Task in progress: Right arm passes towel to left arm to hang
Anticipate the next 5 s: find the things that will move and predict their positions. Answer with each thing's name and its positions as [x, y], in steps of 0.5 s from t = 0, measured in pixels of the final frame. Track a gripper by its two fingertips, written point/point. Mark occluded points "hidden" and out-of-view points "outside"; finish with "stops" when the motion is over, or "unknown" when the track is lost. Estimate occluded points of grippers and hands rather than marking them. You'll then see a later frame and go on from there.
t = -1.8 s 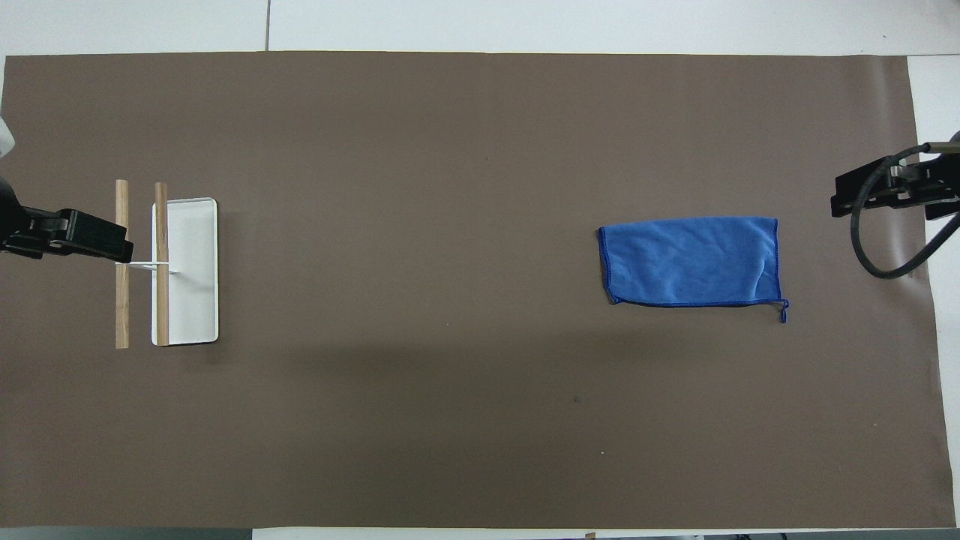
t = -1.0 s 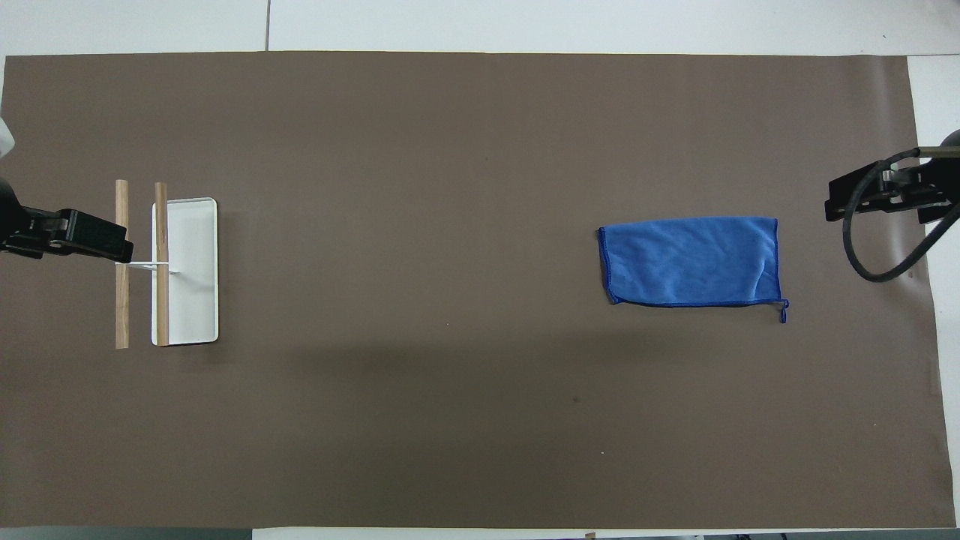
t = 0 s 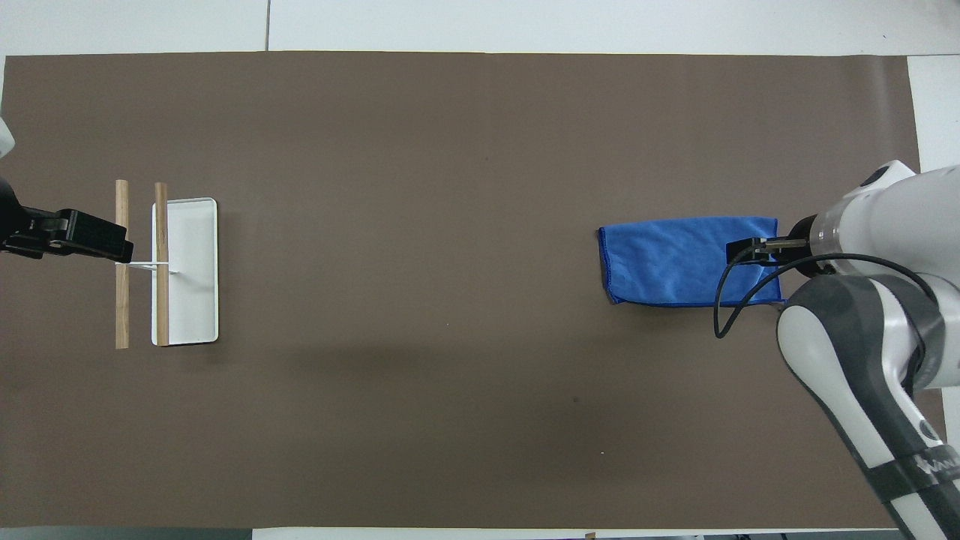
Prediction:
blue towel: [691, 262] [691, 262] [691, 262] [691, 262] [687, 258] [688, 238] [627, 210] [507, 195] [419, 176] [340, 174] [317, 178]
robot's left gripper: [129, 254]/[47, 251] [129, 254]/[47, 251] [129, 254]/[47, 251] [129, 254]/[47, 251] [129, 254]/[47, 251] [129, 254]/[47, 251] [129, 254]/[47, 251] [129, 254]/[47, 251] [147, 270]/[68, 269] [220, 226]/[168, 277] [261, 189]/[257, 265]
robot's right gripper: [798, 257]/[735, 258] [765, 267]/[711, 271] [760, 266]/[709, 271] [749, 266]/[709, 270] [728, 265]/[725, 265] [734, 242]/[731, 242] [644, 214]/[641, 213] [513, 180]/[511, 176] [438, 146]/[437, 141] [356, 145]/[357, 139] [343, 153]/[344, 148]

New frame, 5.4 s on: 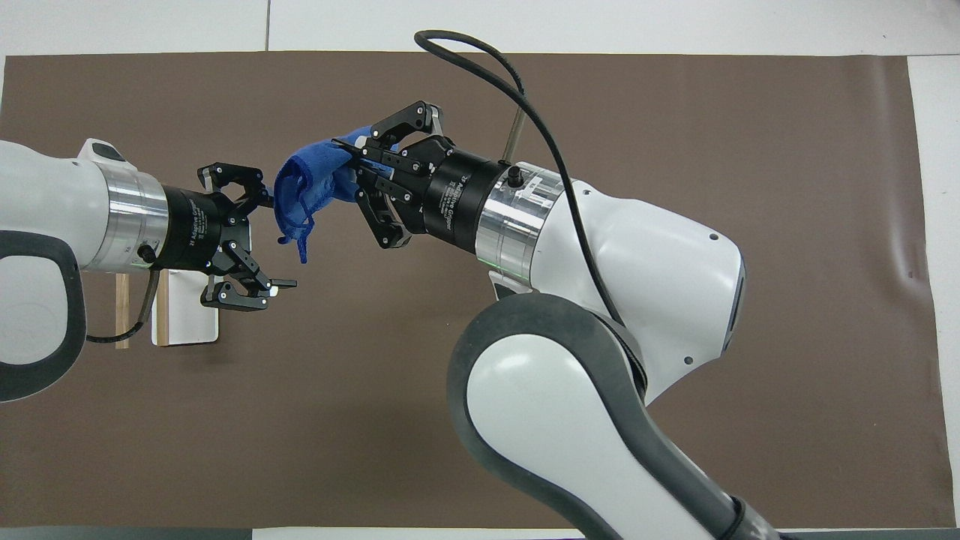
blue towel: [315, 180] [315, 181] [313, 180] [311, 177] [296, 182] [273, 193] [240, 216] [184, 209] [129, 217] [132, 225] [136, 235]
robot's left gripper: [291, 208]/[294, 281] [292, 185]/[306, 256] [296, 189]/[308, 248] [293, 204]/[294, 207] [278, 190]/[279, 193] [224, 182]/[224, 186] [193, 199]/[192, 202] [96, 192]/[96, 195] [24, 205]/[24, 208] [33, 236]/[33, 238] [40, 275]/[40, 278]
robot's right gripper: [338, 157]/[340, 152] [337, 159]/[338, 154] [337, 159]/[338, 154] [337, 158]/[338, 153] [349, 171]/[354, 127] [485, 158]/[465, 93] [599, 180]/[557, 150] [712, 190]/[648, 183] [849, 221]/[771, 210] [926, 235]/[839, 219] [927, 231]/[839, 219]

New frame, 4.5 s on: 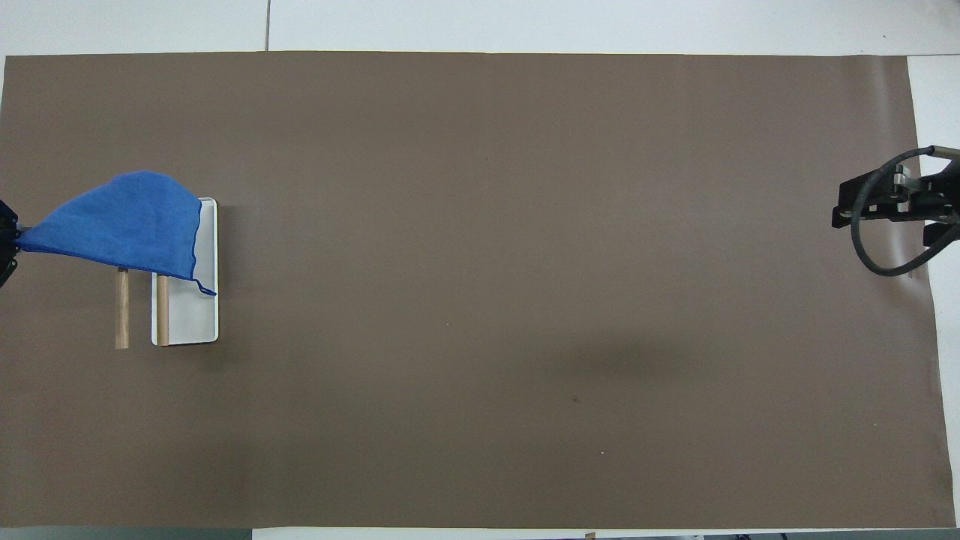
blue towel: [132, 225] [136, 235] [142, 243] [152, 241] stops
robot's left gripper: [33, 236]/[33, 238] [40, 275]/[40, 277] [57, 289]/[57, 293] [57, 240]/[49, 282] [101, 211]/[53, 261] [156, 218]/[86, 244] [115, 225]/[35, 239] [106, 254]/[27, 258] [105, 252]/[25, 256] stops

